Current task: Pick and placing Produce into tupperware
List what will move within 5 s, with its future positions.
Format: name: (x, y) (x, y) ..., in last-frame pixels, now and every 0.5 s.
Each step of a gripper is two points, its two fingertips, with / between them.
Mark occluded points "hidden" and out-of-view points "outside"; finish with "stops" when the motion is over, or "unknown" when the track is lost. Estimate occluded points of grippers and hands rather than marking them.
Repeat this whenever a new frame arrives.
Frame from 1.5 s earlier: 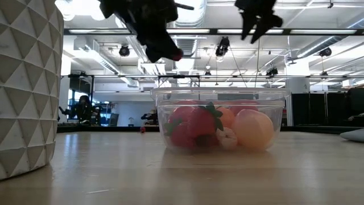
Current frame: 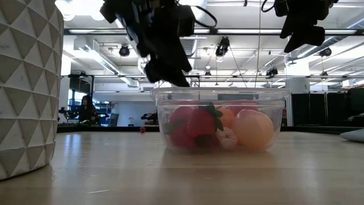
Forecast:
robot's left gripper: (188, 87)/(189, 73) (154, 66)/(157, 58) (137, 87)/(142, 83) (131, 79)/(135, 75) (126, 71)/(131, 66) stops
robot's right gripper: (282, 40)/(286, 52) (270, 41)/(274, 52) (238, 58)/(248, 67) (201, 97)/(212, 105) (177, 115)/(189, 119) (175, 125)/(184, 126) (180, 127)/(187, 128) (183, 127)/(189, 128) (182, 127)/(188, 128) stops

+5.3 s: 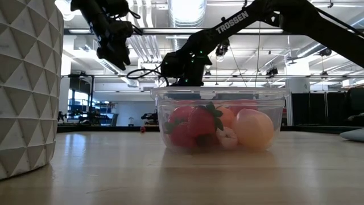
robot's right gripper: (180, 126)/(185, 127) (182, 127)/(185, 127) (188, 111)/(189, 111) (189, 120)/(188, 119) (185, 123)/(184, 122) (184, 128)/(183, 126) (184, 128)/(183, 127) (190, 127)/(189, 126) (189, 127)/(189, 125) (185, 127)/(185, 126) (185, 129)/(184, 127)

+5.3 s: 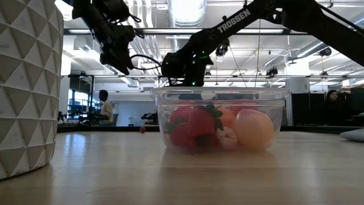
robot's left gripper: (129, 74)/(133, 70) (129, 75)/(133, 70) (121, 49)/(125, 43) (112, 67)/(117, 62) (138, 99)/(143, 94) (157, 122)/(162, 120) (173, 132)/(179, 131) (164, 121)/(170, 121) (168, 131)/(175, 132) (181, 131)/(187, 130) (173, 116)/(180, 114)
robot's right gripper: (185, 129)/(185, 127) (189, 113)/(190, 113) (171, 106)/(171, 106) (171, 92)/(171, 92) (198, 44)/(198, 44) (208, 44)/(208, 44) (210, 49)/(210, 49) (214, 56)/(214, 56) stops

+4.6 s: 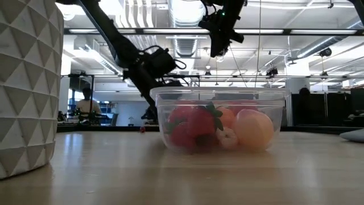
robot's left gripper: (177, 129)/(184, 127) (174, 119)/(181, 116) (171, 131)/(181, 126) (175, 130)/(181, 127) (179, 126)/(182, 124) (181, 130)/(181, 129) (185, 126)/(186, 126) (184, 124)/(184, 125) (185, 127)/(185, 128) (175, 128)/(177, 128) (187, 123)/(187, 123)
robot's right gripper: (213, 57)/(213, 57) (212, 56)/(212, 56) (212, 56)/(212, 56) (212, 56)/(212, 56) (213, 56)/(213, 56) (213, 56)/(213, 56) (217, 58)/(217, 58) (217, 58)/(217, 58) (217, 58)/(217, 58) (217, 58)/(217, 58) (223, 50)/(223, 50)

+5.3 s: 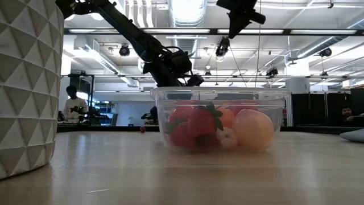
robot's left gripper: (192, 120)/(192, 120) (183, 122)/(183, 121) (182, 128)/(182, 128) (183, 133)/(184, 133) (185, 133)/(185, 133) (214, 115)/(215, 115) (188, 117)/(188, 117) (190, 133)/(190, 132) (196, 133)/(197, 132) (214, 116)/(214, 116) (176, 48)/(177, 48)
robot's right gripper: (230, 39)/(230, 39) (236, 40)/(236, 40) (240, 43)/(240, 43) (242, 40)/(242, 40) (242, 39)/(242, 39) (243, 39)/(243, 39) (243, 38)/(243, 38) (243, 38)/(243, 38) (244, 39)/(244, 39) (246, 39)/(246, 39) (245, 56)/(245, 56)

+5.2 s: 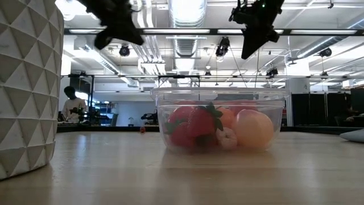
dark berry: hidden hidden hidden hidden hidden hidden hidden hidden (234, 88) (235, 104) (235, 107)
robot's left gripper: (145, 44)/(146, 43) (112, 56)/(114, 53) (104, 66)/(110, 59) (103, 70)/(111, 62) (104, 72)/(112, 65) (105, 74)/(112, 68) (104, 74)/(112, 67) (105, 73)/(112, 67) (105, 73)/(112, 67) (106, 72)/(113, 65) (119, 94)/(129, 88)
robot's right gripper: (243, 59)/(243, 59) (224, 85)/(224, 85) (225, 99)/(229, 100) (225, 123)/(231, 125) (221, 130)/(223, 129) (217, 136)/(220, 134) (219, 136)/(221, 135) (220, 107)/(222, 108) (235, 89)/(233, 94) (206, 86)/(209, 88) (198, 65)/(208, 71)

